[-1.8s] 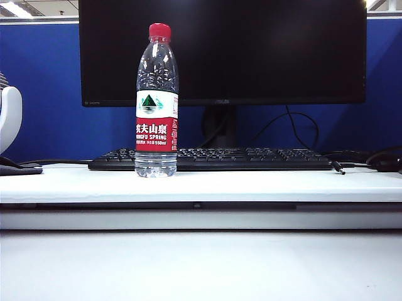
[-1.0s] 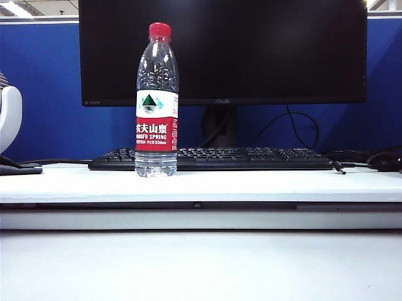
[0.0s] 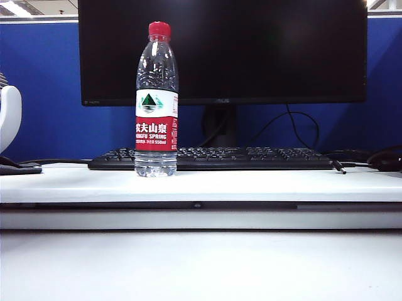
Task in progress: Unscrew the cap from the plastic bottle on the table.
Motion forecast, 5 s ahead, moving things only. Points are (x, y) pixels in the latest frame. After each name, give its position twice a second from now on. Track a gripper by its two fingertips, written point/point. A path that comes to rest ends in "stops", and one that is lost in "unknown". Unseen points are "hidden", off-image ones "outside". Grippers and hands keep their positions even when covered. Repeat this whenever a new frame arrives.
clear plastic water bottle: (157, 103) (156, 103) (158, 103) (163, 102) (166, 101) (168, 101) (174, 100) (176, 100) (178, 100) (179, 100) (183, 98)
red bottle cap: (160, 30) (159, 29) (160, 29) (165, 27) (168, 26) (170, 24) (175, 21) (178, 20) (178, 20) (178, 18) (184, 13)
robot's left gripper: outside (109, 100)/(122, 88) (137, 99)/(162, 95) (168, 110)/(194, 106) (174, 106)/(195, 103) (178, 105)/(192, 103) (187, 103)/(201, 100) (190, 103)/(203, 100) stops
robot's right gripper: outside outside outside outside outside/(214, 12) (187, 6)/(208, 23) (178, 5)/(203, 26) outside/(186, 19) (161, 10)/(182, 20) (159, 10)/(178, 19) (163, 12)/(178, 21)

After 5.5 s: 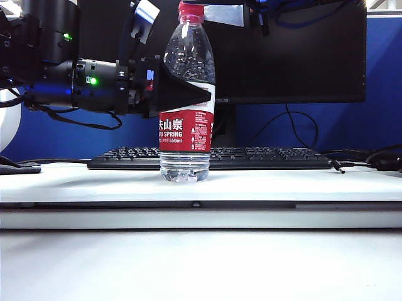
clear plastic water bottle: (188, 96) (182, 96) (181, 97) (181, 97) (182, 97) (181, 97) (180, 97) (181, 97) stops
red bottle cap: (191, 9) (180, 11) (178, 13) (178, 13) (178, 13) (180, 14) (182, 15) (185, 14) (187, 40) (187, 117) (189, 169)
robot's right gripper: outside/(184, 5) outside/(198, 35) outside outside/(192, 2) (160, 1)/(198, 11) (159, 10)/(187, 18) (163, 13)/(182, 18) (169, 16)/(184, 23) (164, 2)/(171, 11) (164, 8)/(172, 20) (199, 25)/(204, 29)

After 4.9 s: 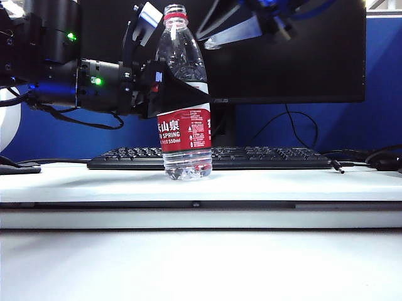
red bottle cap: (190, 169) (188, 170) (185, 170) stops
robot's left gripper: (200, 103)/(212, 98) (200, 103)/(212, 98) (200, 105)/(212, 102) (197, 107)/(210, 105) (192, 120)/(213, 116) (191, 115)/(215, 108) (183, 67)/(207, 54) outside outside outside outside
robot's right gripper: (189, 24)/(198, 34) outside outside outside outside outside outside outside outside outside outside

